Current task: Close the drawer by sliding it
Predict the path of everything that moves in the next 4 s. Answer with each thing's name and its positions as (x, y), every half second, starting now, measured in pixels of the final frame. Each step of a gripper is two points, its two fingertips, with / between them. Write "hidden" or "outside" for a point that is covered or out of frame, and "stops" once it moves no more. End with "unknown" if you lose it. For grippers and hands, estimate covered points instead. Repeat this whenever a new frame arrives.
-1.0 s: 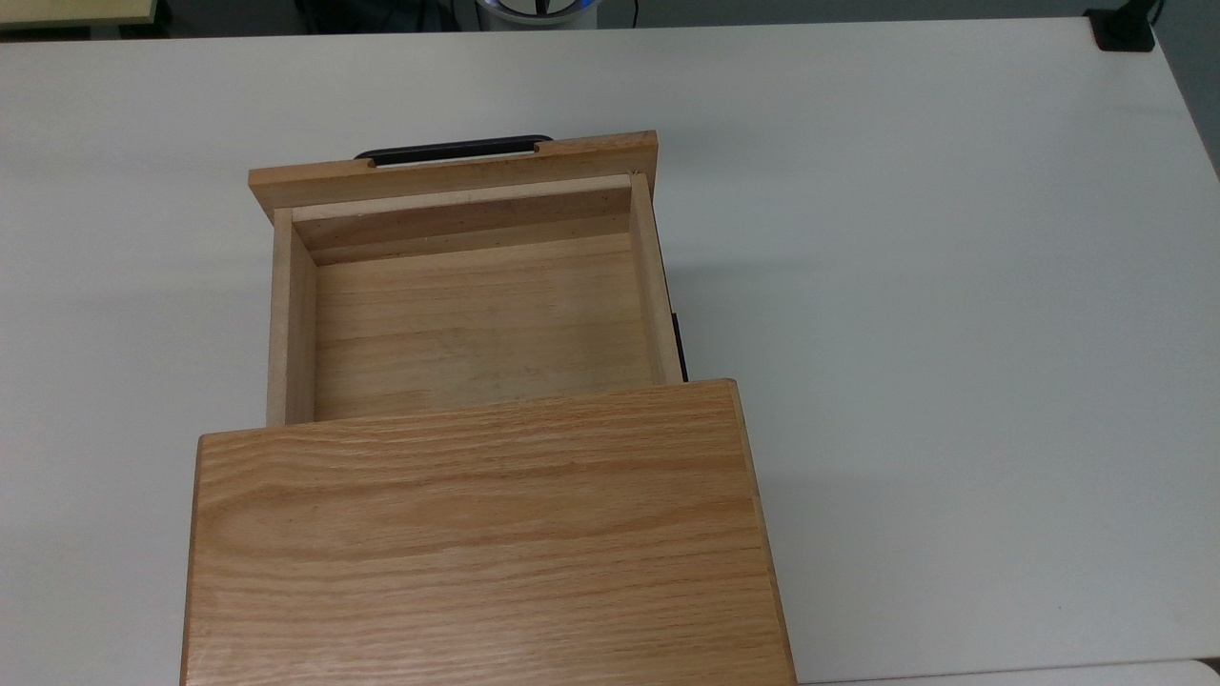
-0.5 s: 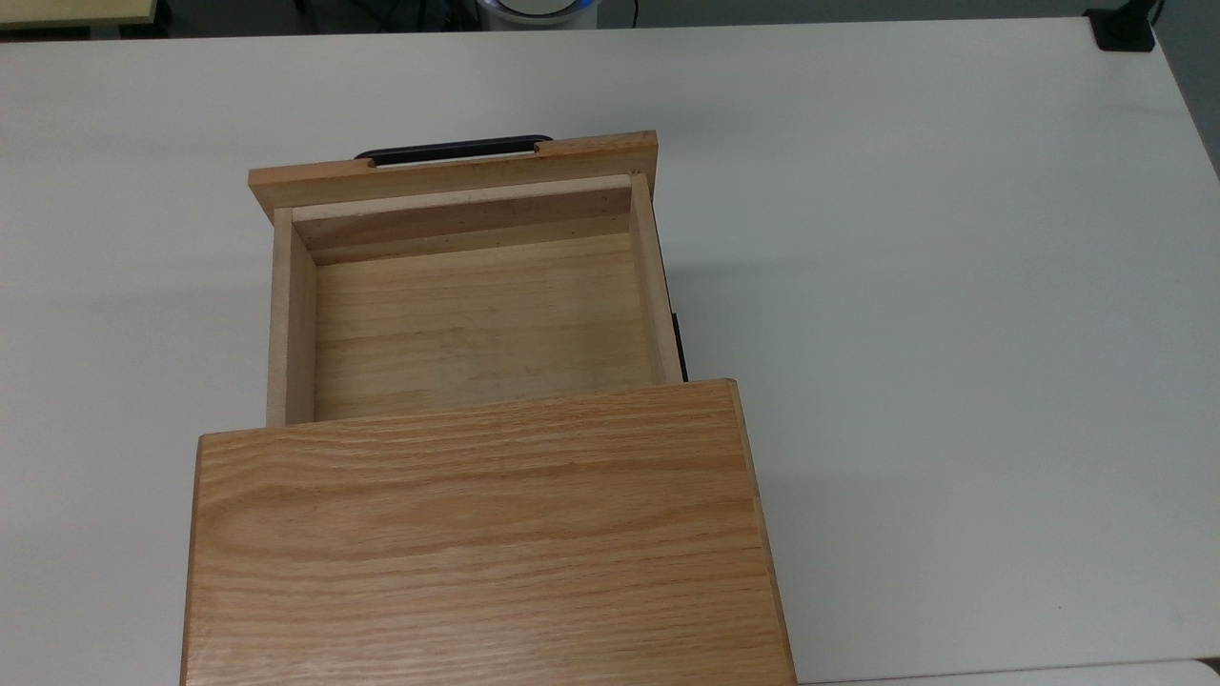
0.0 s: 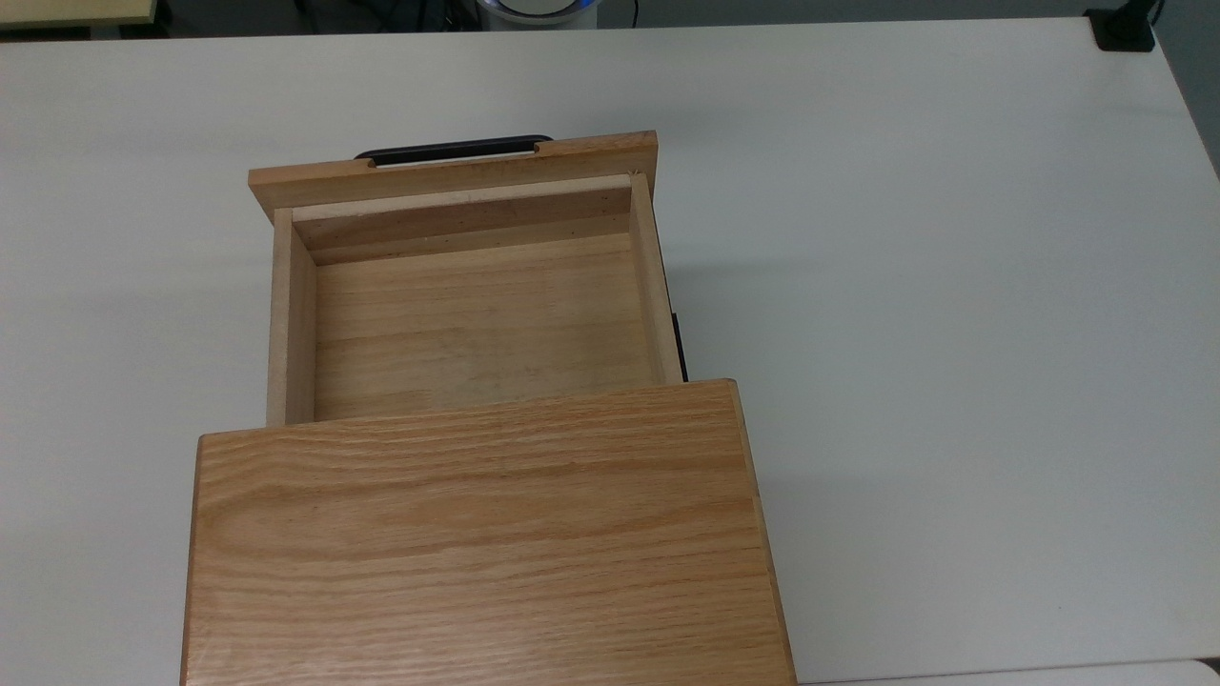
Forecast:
wooden drawer with black handle: (475, 311) (475, 311) (475, 311) (478, 378) (481, 458) (485, 532) (488, 570) stops
gripper: outside outside (492, 125)/(492, 125) (480, 224)/(481, 223) (474, 300)/(479, 300) (507, 383)/(513, 383) (509, 435)/(515, 435) (500, 394)/(507, 394) (481, 97)/(535, 102)

